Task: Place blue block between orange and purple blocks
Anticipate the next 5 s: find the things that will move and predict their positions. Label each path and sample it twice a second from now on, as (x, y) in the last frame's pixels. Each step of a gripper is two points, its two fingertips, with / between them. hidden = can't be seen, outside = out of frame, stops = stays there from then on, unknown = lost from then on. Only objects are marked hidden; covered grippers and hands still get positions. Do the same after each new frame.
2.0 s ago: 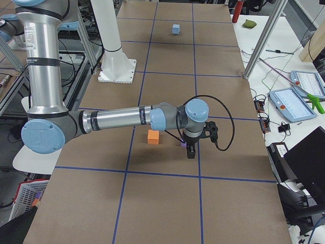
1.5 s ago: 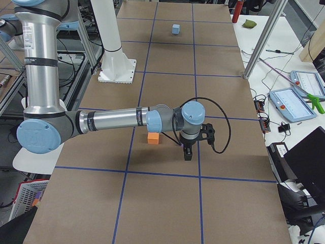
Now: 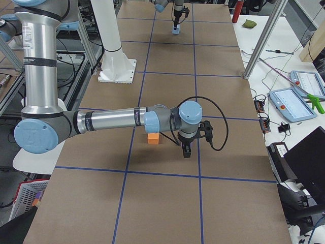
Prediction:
light blue block: (176, 29) (178, 32) (179, 34) (179, 45) (178, 62) (176, 79) (175, 86) (175, 86) hidden hidden hidden
robot's left gripper: (175, 26)/(174, 32) (176, 30)/(174, 35) (177, 34)/(176, 37) (179, 48)/(179, 50) (179, 75)/(180, 78) (175, 86)/(176, 91) (178, 82)/(179, 88) (188, 64)/(191, 69) (183, 43)/(185, 48) (181, 39)/(183, 44) (181, 40)/(182, 45)
robot's right gripper: (184, 137)/(186, 154) (182, 138)/(184, 155) (183, 136)/(186, 153) (185, 133)/(188, 150) (184, 132)/(188, 149) (184, 130)/(187, 147) (185, 124)/(189, 140) (187, 103)/(189, 118) (186, 84)/(184, 96) (182, 78)/(181, 88) (182, 80)/(181, 89)

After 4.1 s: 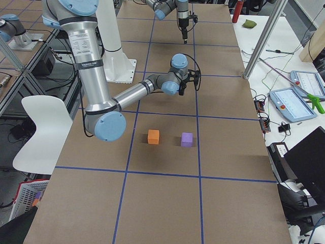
light blue block: hidden hidden hidden (176, 87) (179, 88) (182, 89) (180, 103) (174, 125) (173, 135) (172, 138) (171, 139)
robot's right gripper: (184, 82)/(182, 94) (183, 78)/(181, 88) (181, 80)/(181, 89) (178, 80)/(178, 89) (177, 83)/(178, 90) (181, 83)/(182, 89) (183, 101)/(184, 108) (176, 125)/(175, 133) (176, 133)/(175, 141) (175, 135)/(175, 143) (173, 135)/(173, 142)

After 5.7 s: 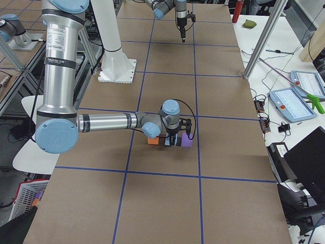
robot's left gripper: (181, 40)/(182, 44) (181, 40)/(182, 44) (180, 36)/(181, 40) (179, 24)/(178, 28) (182, 8)/(180, 12) (185, 1)/(182, 5) (184, 1)/(181, 5) outside/(180, 2) outside/(177, 3) stops
robot's right gripper: (174, 136)/(173, 144) (175, 131)/(174, 144) (177, 131)/(176, 146) (181, 139)/(182, 155) (195, 137)/(197, 154) (196, 135)/(199, 153) (193, 137)/(196, 155) (190, 138)/(193, 155) (189, 136)/(192, 152) stops

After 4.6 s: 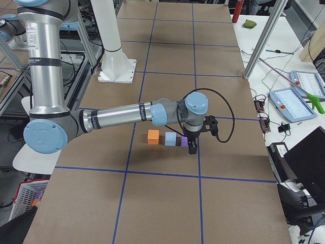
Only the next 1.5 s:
robot's right gripper: (188, 136)/(191, 152) (187, 135)/(190, 151) (185, 135)/(189, 150) (181, 138)/(184, 154)

